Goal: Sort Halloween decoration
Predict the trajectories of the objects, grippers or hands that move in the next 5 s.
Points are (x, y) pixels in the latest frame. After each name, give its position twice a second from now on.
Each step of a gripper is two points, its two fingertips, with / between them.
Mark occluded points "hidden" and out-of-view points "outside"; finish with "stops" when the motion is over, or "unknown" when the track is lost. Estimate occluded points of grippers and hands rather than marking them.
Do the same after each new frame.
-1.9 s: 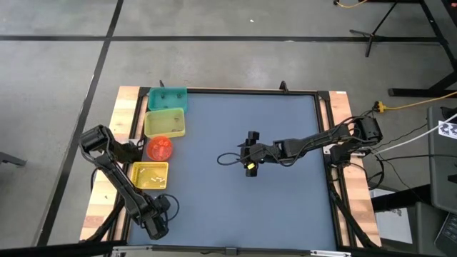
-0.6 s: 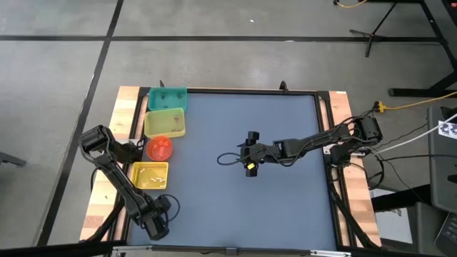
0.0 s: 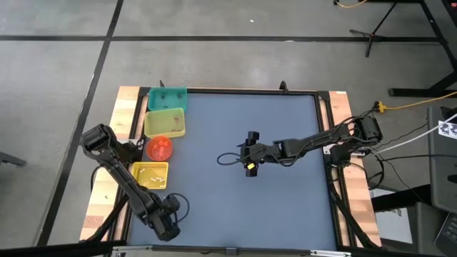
robot's left gripper: (164, 224)/(164, 224) (187, 205)/(187, 205) (185, 207)/(185, 207) (180, 210)/(181, 216) (178, 208)/(180, 215) (181, 208)/(182, 215) (180, 209)/(180, 216) (180, 211)/(180, 218) (180, 214)/(180, 216) stops

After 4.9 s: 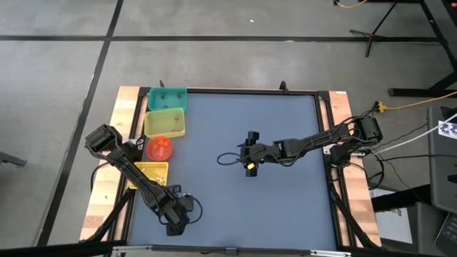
robot's left gripper: (181, 214)/(181, 215) (192, 201)/(192, 202) (205, 175)/(205, 175) (205, 152)/(205, 152) (180, 126)/(181, 127) (174, 120)/(174, 121) (172, 117)/(175, 121) (174, 119)/(174, 119) (169, 112)/(169, 112) (174, 122)/(174, 122) (184, 128)/(184, 128)
robot's right gripper: (237, 158)/(238, 147) (237, 158)/(238, 147) (237, 158)/(238, 146) (237, 158)/(238, 147) (237, 158)/(238, 147) (237, 158)/(238, 147) (237, 158)/(238, 147) (239, 154)/(239, 150) (255, 144)/(255, 143) (283, 135)/(283, 134) (289, 135)/(289, 135)

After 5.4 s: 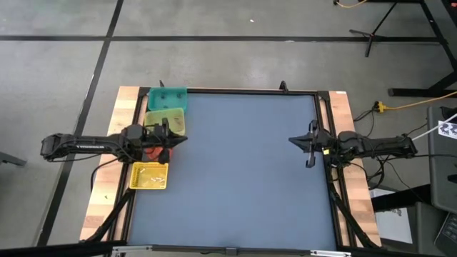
robot's left gripper: (188, 139)/(188, 139) (188, 141)/(188, 141) (188, 143)/(188, 143) (188, 142)/(188, 142) (187, 141)/(187, 141) (181, 136)/(181, 136) (177, 139)/(177, 139) (176, 143)/(176, 143) (176, 143)/(176, 143) (180, 147)/(180, 147) (181, 148)/(181, 148)

